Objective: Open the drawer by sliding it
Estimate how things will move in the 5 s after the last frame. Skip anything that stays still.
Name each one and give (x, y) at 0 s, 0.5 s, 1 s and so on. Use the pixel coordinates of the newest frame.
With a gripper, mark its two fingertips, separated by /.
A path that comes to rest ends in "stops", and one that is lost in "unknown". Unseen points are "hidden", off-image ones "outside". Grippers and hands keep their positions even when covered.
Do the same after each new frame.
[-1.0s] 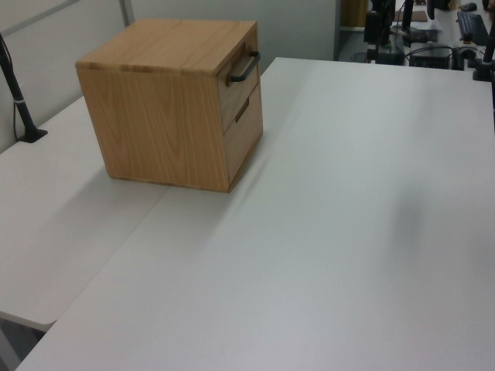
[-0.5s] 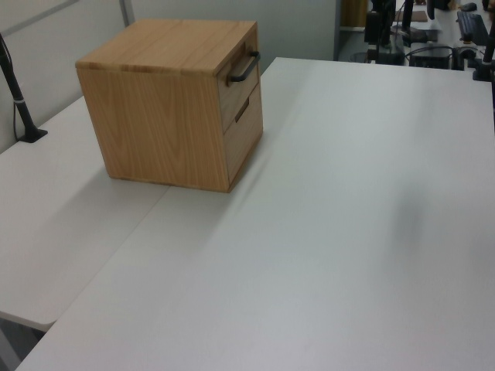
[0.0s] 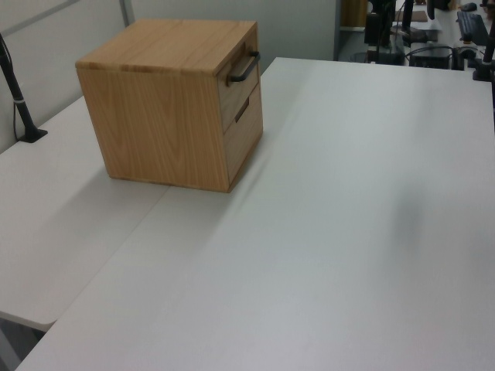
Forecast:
wooden drawer with black handle: (196, 80) (196, 80) (196, 80) (196, 80) (196, 80) (199, 81) (216, 82) (249, 84) (279, 86) (286, 87) (286, 87)
gripper: (383, 46)/(373, 61) (349, 59)/(325, 65) (302, 62)/(272, 45) (277, 76)/(253, 58) (261, 75)/(246, 60) (256, 65)/(253, 61) (278, 66)/(273, 63) (315, 68)/(311, 65) (348, 72)/(343, 69) (369, 68)/(342, 57) (388, 48)/(369, 56)

